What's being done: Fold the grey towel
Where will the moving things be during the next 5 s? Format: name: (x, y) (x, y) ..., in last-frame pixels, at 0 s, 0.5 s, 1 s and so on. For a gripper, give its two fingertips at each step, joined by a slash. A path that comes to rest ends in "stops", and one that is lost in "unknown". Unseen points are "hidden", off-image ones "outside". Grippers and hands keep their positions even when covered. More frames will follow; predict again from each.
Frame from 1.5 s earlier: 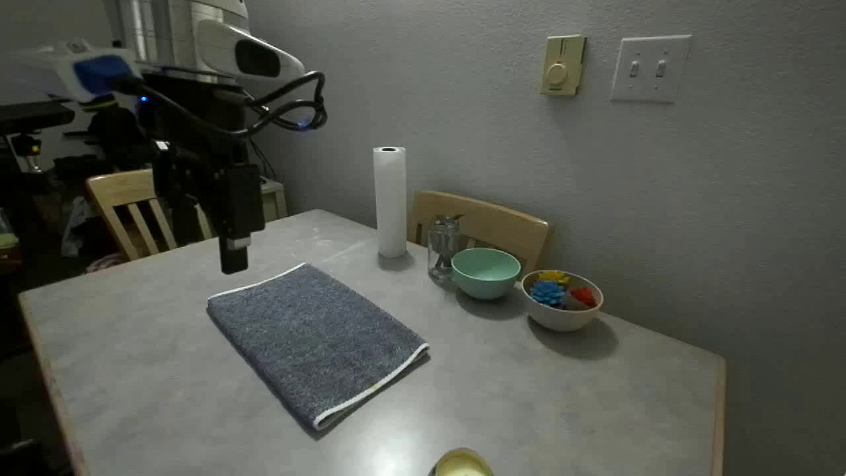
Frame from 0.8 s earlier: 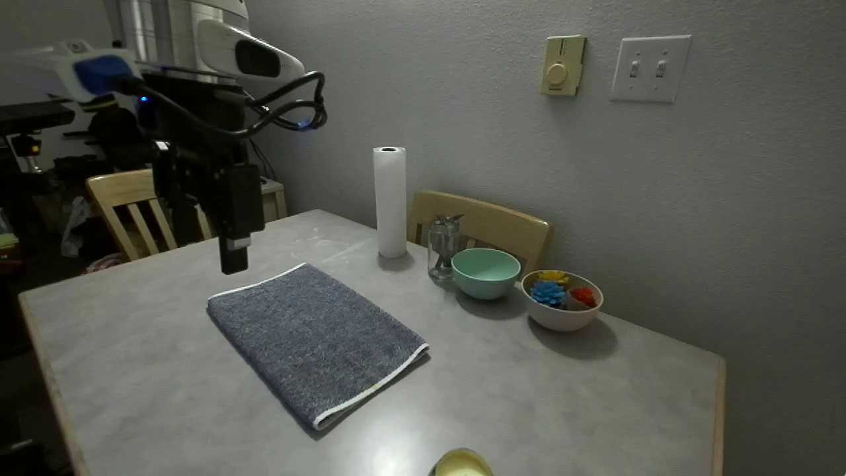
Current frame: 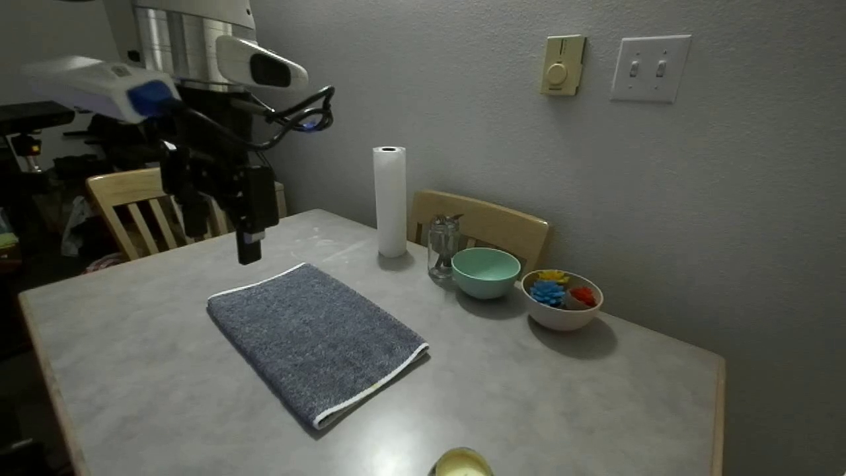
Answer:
gripper: (253, 258)/(202, 236) (264, 261)/(214, 245) (255, 253)/(215, 235) (238, 255)/(221, 237) (238, 247)/(230, 231) (245, 252)/(238, 238) (251, 269)/(234, 256) (255, 276)/(235, 265) (259, 276)/(234, 271) (278, 277)/(245, 276) (270, 287)/(245, 281)

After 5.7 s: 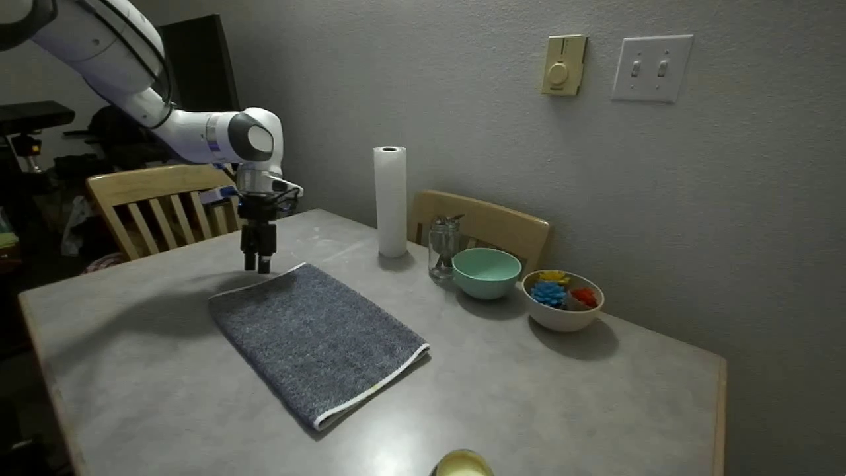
grey towel: (316, 341) (316, 341) (316, 341) (316, 341) (316, 341) (316, 341) (316, 341) (313, 332) (300, 310) (293, 302) (290, 298)
gripper: (265, 272)/(251, 269) (276, 283)/(264, 278) (275, 288)/(264, 281) (273, 288)/(264, 281) (272, 290)/(262, 284) (272, 290)/(263, 285) (268, 291)/(264, 288) (269, 284)/(267, 284) (262, 253)/(260, 252) (255, 227)/(252, 227) (253, 233)/(249, 232)

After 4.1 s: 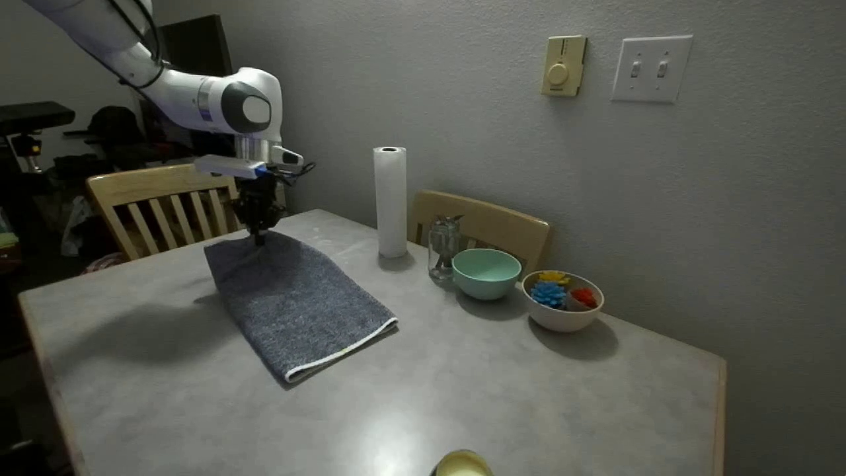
gripper: (260, 243)/(258, 243) (255, 229)/(252, 228) (253, 233)/(249, 232) (252, 223)/(249, 222) (252, 234)/(248, 233) (267, 252)/(263, 251) (265, 251)/(261, 250) (272, 253)/(268, 252) (290, 260)/(286, 259) (300, 264)/(296, 263) (311, 265)/(308, 264)

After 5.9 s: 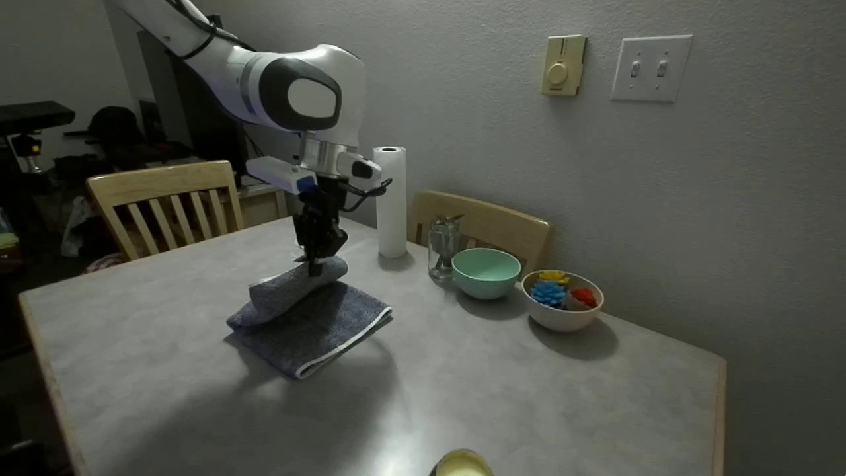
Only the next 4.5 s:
gripper: (316, 274)/(313, 273) (319, 282)/(317, 279) (316, 290)/(314, 287) (330, 300)/(328, 296) (330, 291)/(329, 287) (326, 289)/(324, 285) (336, 300)/(328, 278) (338, 286)/(320, 244) (315, 231)/(300, 198) (299, 212)/(285, 182)

